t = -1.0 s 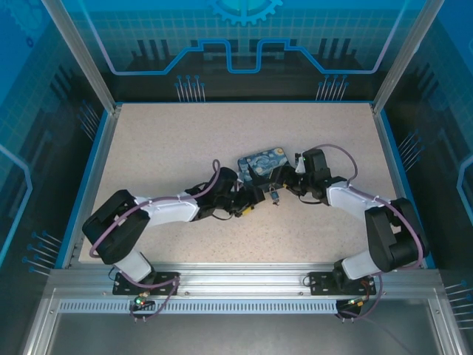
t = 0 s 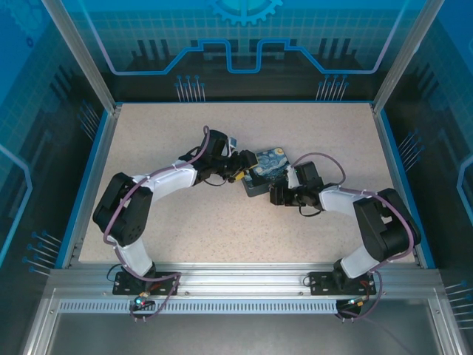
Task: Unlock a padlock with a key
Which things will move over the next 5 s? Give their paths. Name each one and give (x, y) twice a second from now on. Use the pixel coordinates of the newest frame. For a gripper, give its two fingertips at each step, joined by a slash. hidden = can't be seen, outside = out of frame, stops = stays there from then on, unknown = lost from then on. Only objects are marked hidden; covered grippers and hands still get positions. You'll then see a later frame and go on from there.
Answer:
small blue padlock: hidden hidden hidden hidden hidden (277, 186) (283, 179) (290, 171) (289, 175) (282, 189) (276, 202)
small metal key: hidden hidden (272, 200) (272, 200) (272, 198) (271, 197) (277, 190) (285, 181) (285, 185) (280, 198) (275, 210)
robot's left gripper: (245, 169)/(256, 161) (244, 169)/(256, 161) (244, 170)/(256, 162) (235, 165)/(249, 160) (232, 171)/(248, 169) (239, 171)/(252, 170) (244, 172)/(255, 170) (245, 171)/(256, 169) (240, 174)/(258, 172) (228, 165)/(253, 161) (179, 161)/(206, 155)
robot's right gripper: (274, 196)/(284, 196) (273, 195)/(282, 195) (274, 195)/(280, 196) (276, 196)/(277, 196) (275, 194)/(276, 194) (276, 193)/(277, 194) (280, 186)/(281, 187) (289, 169)/(290, 170) (293, 191)/(294, 192) (297, 198)/(308, 207) (318, 176)/(339, 190)

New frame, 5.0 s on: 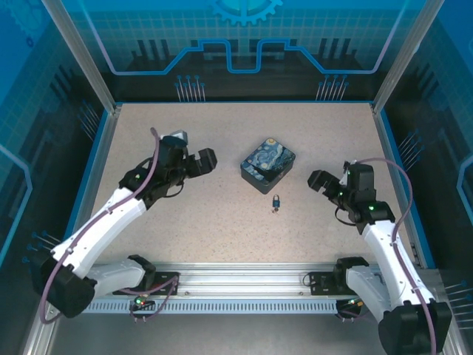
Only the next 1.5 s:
robot's left gripper: (180, 161)/(206, 154) (143, 169)/(172, 165) (142, 171)/(168, 168) (149, 166)/(174, 165)
robot's right gripper: (317, 176)/(338, 191) (338, 167)/(364, 179) (323, 171)/(350, 176) (312, 166)/(338, 166)

